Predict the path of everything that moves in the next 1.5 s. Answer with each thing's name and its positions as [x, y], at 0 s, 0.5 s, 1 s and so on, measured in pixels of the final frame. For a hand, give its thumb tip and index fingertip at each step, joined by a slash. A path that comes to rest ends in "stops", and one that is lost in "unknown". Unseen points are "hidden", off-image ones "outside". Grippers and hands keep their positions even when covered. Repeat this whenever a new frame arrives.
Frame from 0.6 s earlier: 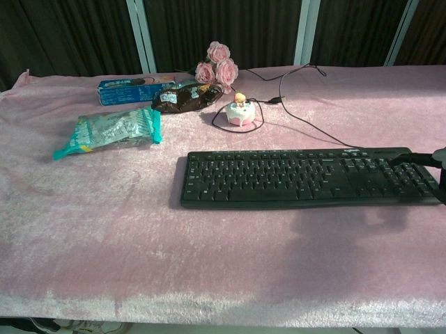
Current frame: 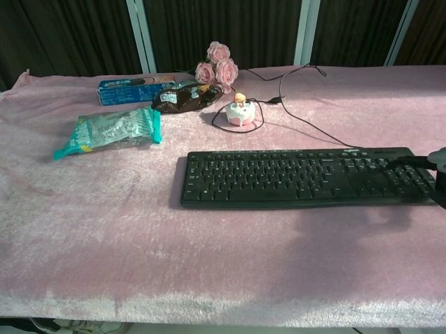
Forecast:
black robot hand: [429, 195]/[385, 168] [436, 183]/[392, 153] [445, 164]/[401, 130] outside

